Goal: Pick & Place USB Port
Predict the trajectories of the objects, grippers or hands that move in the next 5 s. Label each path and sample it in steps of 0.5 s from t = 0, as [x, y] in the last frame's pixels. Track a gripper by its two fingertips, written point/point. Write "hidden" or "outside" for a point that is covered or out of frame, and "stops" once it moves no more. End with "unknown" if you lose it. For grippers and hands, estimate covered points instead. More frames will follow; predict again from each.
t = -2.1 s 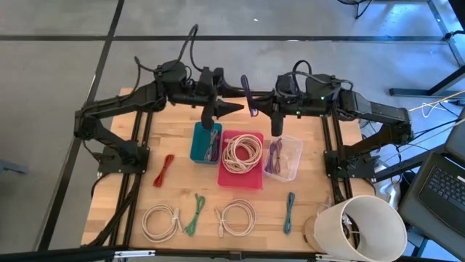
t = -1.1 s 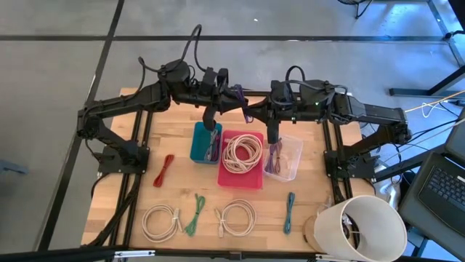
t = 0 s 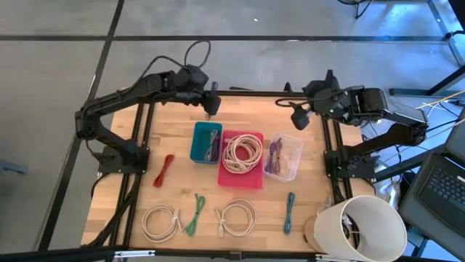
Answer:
purple bundled cable: [211, 100] [208, 123] [207, 140] [205, 146] stops
robot's left gripper: [214, 99]/[214, 99] [212, 117]/[212, 118] [216, 133]/[216, 133] [205, 142]/[205, 142] [204, 142]/[204, 142] [208, 146]/[209, 146] [207, 142]/[213, 143] [209, 138]/[216, 139] [203, 111]/[206, 113] [176, 99]/[174, 106] [169, 97]/[166, 104]
robot's right gripper: [289, 103]/[302, 89] [299, 107]/[312, 94] [304, 109]/[317, 95] [305, 108]/[317, 94] [304, 108]/[317, 94] [303, 107]/[316, 94] [303, 108]/[316, 94] [303, 108]/[316, 94] [302, 110]/[315, 98] [277, 133]/[286, 121] [241, 148]/[246, 136]

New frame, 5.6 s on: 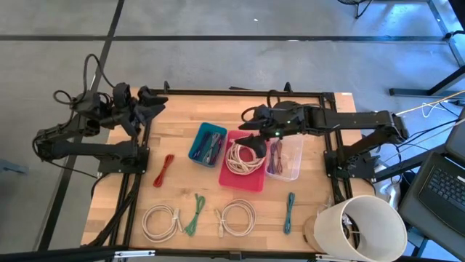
red bundled cable: [163, 170] [163, 170] [163, 170] [163, 170] [163, 170] [163, 170] [164, 169] [172, 157] [198, 126] [220, 114] [240, 114]
robot's left gripper: [170, 100]/[167, 106] [169, 98]/[166, 105] [183, 114]/[182, 118] [164, 142]/[171, 144] [162, 161]/[168, 164] [162, 166]/[169, 169] [165, 168]/[166, 168] [175, 155]/[175, 155] [200, 120]/[201, 120] [222, 111]/[222, 111] [244, 113]/[244, 113]
robot's right gripper: [235, 141]/[238, 128] [239, 131]/[243, 118] [239, 128]/[243, 114] [240, 128]/[245, 115] [241, 130]/[246, 117] [241, 130]/[246, 117] [241, 130]/[246, 116] [241, 130]/[246, 116] [237, 124]/[241, 110] [236, 121]/[239, 107] [236, 120]/[239, 107]

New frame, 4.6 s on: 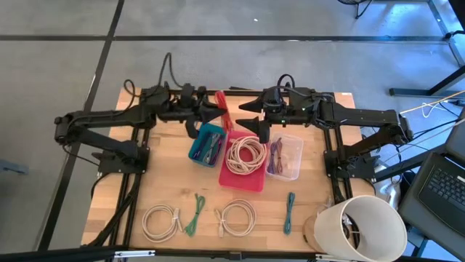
red bundled cable: [224, 111] [241, 113] [242, 112] [243, 111] [259, 126] [276, 140] [288, 153] [286, 155] [284, 157] stops
robot's left gripper: [227, 109]/[227, 110] [245, 113]/[245, 114] [245, 111]/[244, 112] [244, 105]/[240, 117] [205, 94]/[209, 104] [184, 95]/[191, 105] [179, 89]/[186, 101] [175, 85]/[183, 97] stops
robot's right gripper: [236, 121]/[239, 107] [236, 120]/[239, 108] [237, 116]/[237, 115] [239, 114]/[240, 113] [299, 112]/[300, 112] [294, 145]/[296, 145] [287, 156]/[289, 157] [285, 160]/[286, 161] [283, 164]/[284, 164] [276, 160]/[284, 162] [281, 152]/[291, 151]

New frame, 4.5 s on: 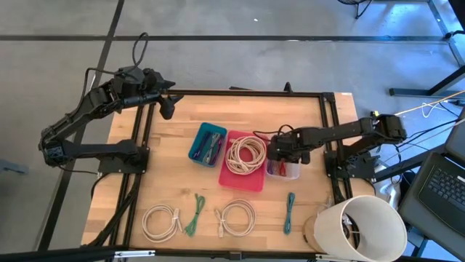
blue bundled cable: [289, 213] [289, 213] [289, 213] [289, 213] [289, 213] [289, 214] hidden hidden hidden [270, 159] [258, 123]
lamp with white shade: [357, 229] [357, 229] [357, 229] [357, 229] [357, 229] [357, 229] [364, 232] [357, 233] [347, 229] stops
robot's left gripper: [175, 84]/[183, 96] [175, 84]/[183, 95] [174, 83]/[182, 94] [175, 83]/[183, 95] [175, 84]/[183, 96] [175, 84]/[183, 96] [175, 84]/[183, 96] [175, 84]/[183, 96] [175, 84]/[183, 96] [178, 89]/[185, 98] [193, 90]/[195, 101]
robot's right gripper: [276, 160]/[284, 162] [281, 152]/[291, 151] [282, 185]/[293, 185] [284, 201]/[295, 201] [284, 209]/[294, 209] [286, 216]/[289, 216] [292, 215]/[292, 215] [287, 198]/[288, 198] [289, 194]/[289, 194] [271, 162]/[271, 162] [259, 123]/[259, 123]

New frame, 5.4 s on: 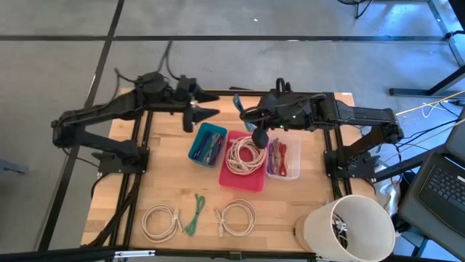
blue bundled cable: [243, 113] [242, 113] [241, 113] [241, 112] [240, 112] [228, 108] [212, 124] [207, 142] [205, 146] stops
robot's left gripper: [219, 99]/[219, 111] [239, 102]/[237, 114] [242, 107]/[240, 118] [241, 111]/[241, 111] [241, 112]/[241, 113] [230, 105]/[230, 105] [211, 121]/[211, 121] [212, 140]/[212, 140] [212, 142]/[212, 143] [211, 144]/[212, 145] [209, 142]/[216, 145]
robot's right gripper: [243, 117]/[244, 116] [242, 117]/[242, 116] [240, 115]/[241, 114] [240, 115]/[240, 115] [239, 121]/[243, 108] [269, 103]/[283, 86] [280, 100]/[296, 85] [283, 103]/[300, 88] [285, 104]/[301, 90] stops

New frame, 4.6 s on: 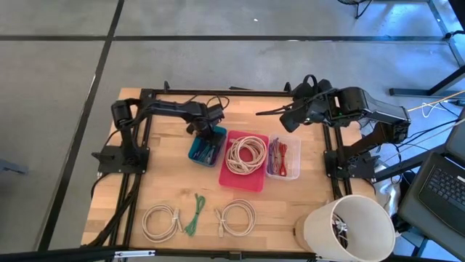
white coiled cable: [161, 223] [161, 223] [161, 223] [161, 223] [161, 223] [161, 223] [161, 222] [165, 215] [173, 204] [191, 178] [212, 147]
robot's left gripper: [210, 143]/[212, 144] [210, 140]/[217, 143] [195, 151]/[199, 157] [166, 186]/[165, 197] [167, 198]/[162, 209] [172, 212]/[168, 219] [174, 211]/[170, 218] [172, 208]/[172, 208] [170, 195]/[170, 195] [203, 148]/[203, 148] [217, 108]/[217, 108]
robot's right gripper: [284, 107]/[300, 93] [284, 107]/[300, 93] [285, 106]/[301, 91] [286, 102]/[302, 87] [286, 102]/[302, 87] [286, 103]/[302, 87] [286, 103]/[301, 87] [286, 103]/[301, 87] [286, 103]/[302, 87] [283, 105]/[298, 90] [265, 112]/[278, 95]

